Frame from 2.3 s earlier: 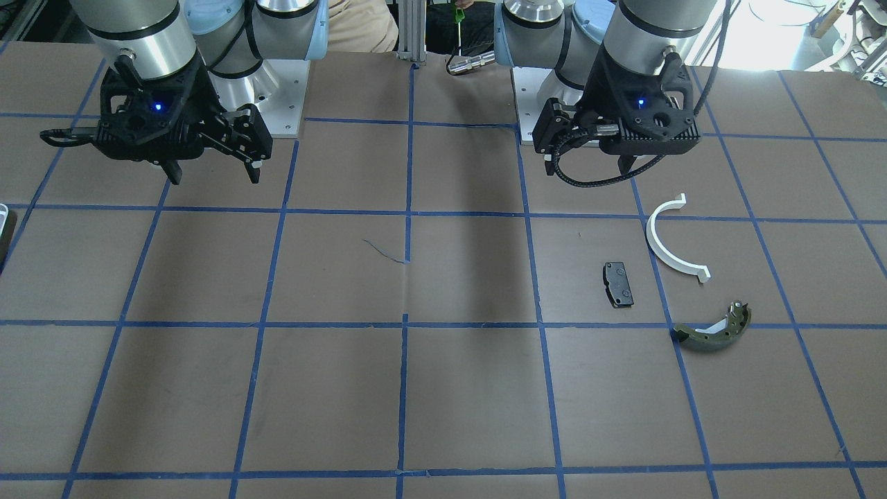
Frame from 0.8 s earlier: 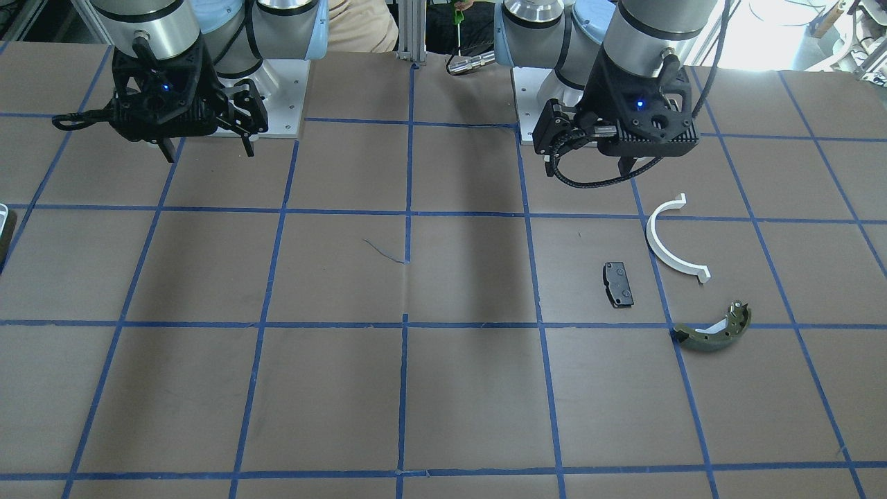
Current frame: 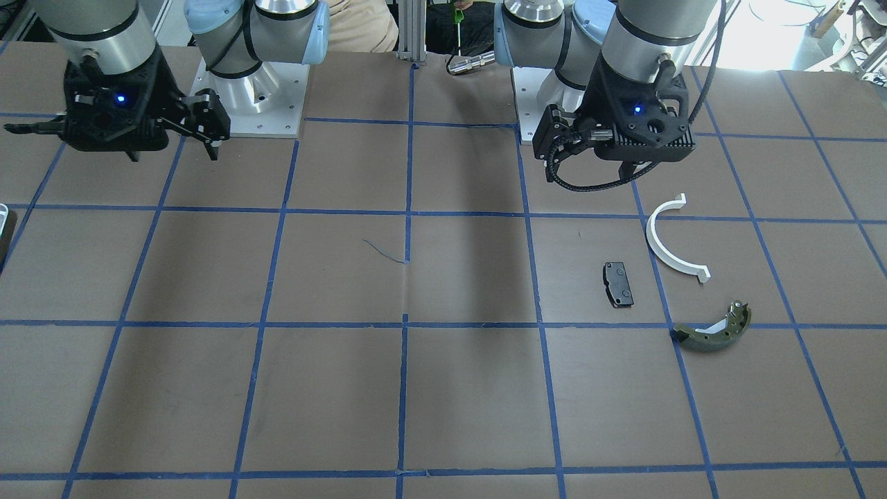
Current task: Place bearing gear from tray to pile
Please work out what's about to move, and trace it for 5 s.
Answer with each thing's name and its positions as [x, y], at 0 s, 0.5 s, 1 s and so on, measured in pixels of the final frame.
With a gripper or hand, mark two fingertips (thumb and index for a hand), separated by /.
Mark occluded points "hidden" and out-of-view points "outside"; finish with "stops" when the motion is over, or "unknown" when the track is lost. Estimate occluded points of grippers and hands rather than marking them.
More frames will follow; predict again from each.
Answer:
robot's right gripper: [212, 156]/[140, 156] [103, 158]/[27, 171] outside outside outside outside outside outside outside outside outside

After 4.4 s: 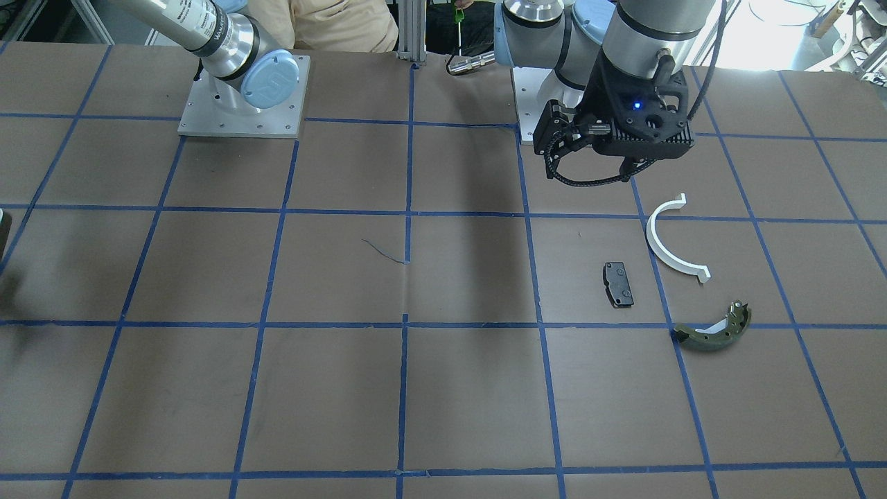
robot's left gripper: [619, 178]/[551, 176] [619, 179]/[552, 176] [619, 179]/[552, 176] [619, 180]/[552, 177] [620, 180]/[552, 177] [621, 181]/[554, 178] [628, 183]/[562, 181] [611, 190]/[546, 187] [531, 228]/[473, 221] [475, 263]/[424, 257] [457, 279]/[409, 274]
robot's right gripper: outside outside [19, 284]/[4, 293] [140, 297]/[126, 304] [317, 300]/[303, 303] [424, 281]/[411, 282] [434, 283]/[397, 284] [338, 292]/[284, 298] [190, 294]/[129, 305] [42, 283]/outside outside

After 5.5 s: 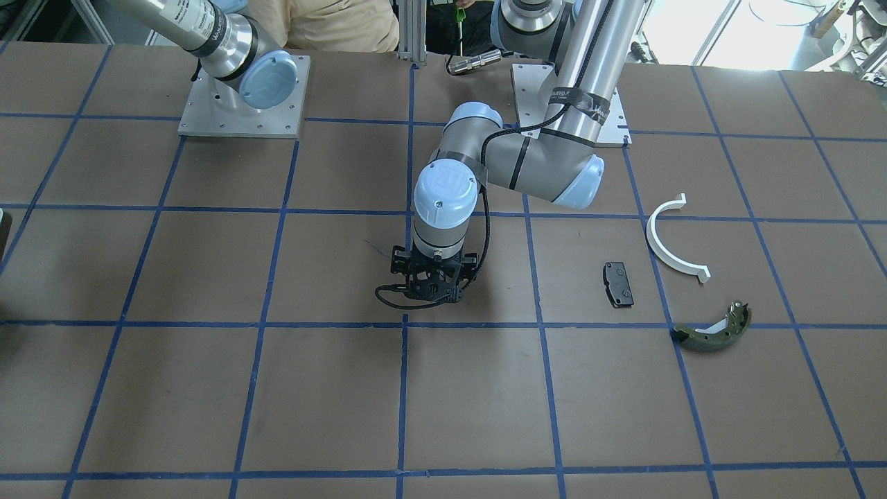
robot's left gripper: [454, 283]/[409, 278] [451, 290]/[412, 286] [438, 291]/[426, 289] [468, 282]/[456, 280] [584, 289]/[571, 289] [664, 282]/[652, 282] [657, 277]/[646, 276] [675, 275]/[634, 273] [683, 272]/[630, 269] [687, 251]/[627, 246] [638, 209]/[573, 206]
robot's right gripper: outside outside outside outside outside outside outside [35, 321]/[19, 319] [154, 325]/[139, 321] [283, 313]/[269, 309] [343, 307]/[330, 304]

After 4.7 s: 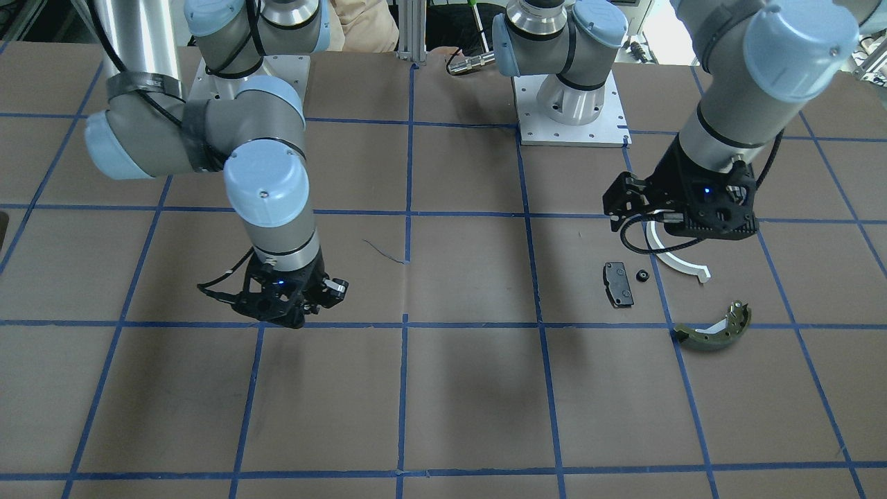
robot's left gripper: [676, 234]/[615, 230] [623, 196]/[556, 194] [612, 190]/[546, 188] [592, 197]/[529, 191] [556, 216]/[496, 210] [442, 269]/[385, 269] [381, 294]/[331, 298] [370, 309]/[324, 313] [359, 315]/[331, 318] [351, 317]/[338, 319] [378, 309]/[365, 311]
robot's right gripper: [311, 309]/[298, 305] [347, 306]/[334, 303] [342, 303]/[328, 300] [329, 306]/[289, 300] [227, 301]/[166, 292] [132, 236]/[61, 228] [99, 171]/[18, 163] [118, 181]/[41, 171] [149, 188]/[73, 178] [153, 186]/[79, 176] [155, 185]/[81, 174]

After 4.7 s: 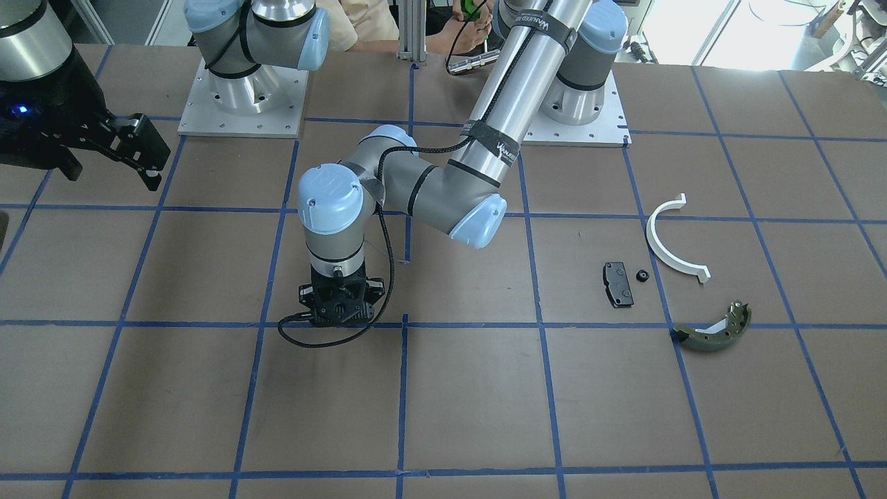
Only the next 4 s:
human hand: [473, 17]/[484, 12] [476, 23]/[489, 23] stops
robot's left gripper: [353, 317]/[340, 318] [408, 297]/[395, 298] [514, 259]/[500, 258] [605, 242]/[591, 241] [656, 261]/[644, 259] [637, 251]/[626, 250] [650, 253]/[625, 250] [683, 252]/[631, 246] [651, 224]/[588, 223]
robot's right gripper: [153, 186]/[79, 175] [160, 185]/[88, 172] [185, 185]/[115, 171] [214, 185]/[147, 169] [228, 186]/[162, 169] [237, 189]/[170, 174] stops

